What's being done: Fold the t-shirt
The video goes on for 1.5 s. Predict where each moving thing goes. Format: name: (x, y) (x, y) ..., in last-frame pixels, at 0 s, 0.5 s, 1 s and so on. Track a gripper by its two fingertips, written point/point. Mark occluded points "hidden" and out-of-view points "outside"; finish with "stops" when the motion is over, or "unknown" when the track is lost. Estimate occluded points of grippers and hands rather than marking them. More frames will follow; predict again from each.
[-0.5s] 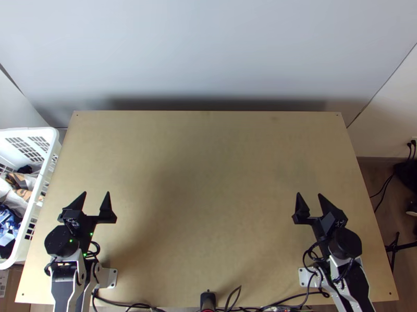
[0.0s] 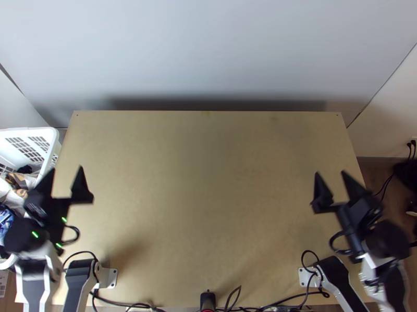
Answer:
robot's left gripper: (56, 167)/(85, 166) outside/(10, 141) outside outside
robot's right gripper: (313, 171)/(341, 169) (325, 123)/(359, 123) (313, 117)/(346, 117) (308, 129)/(340, 128)

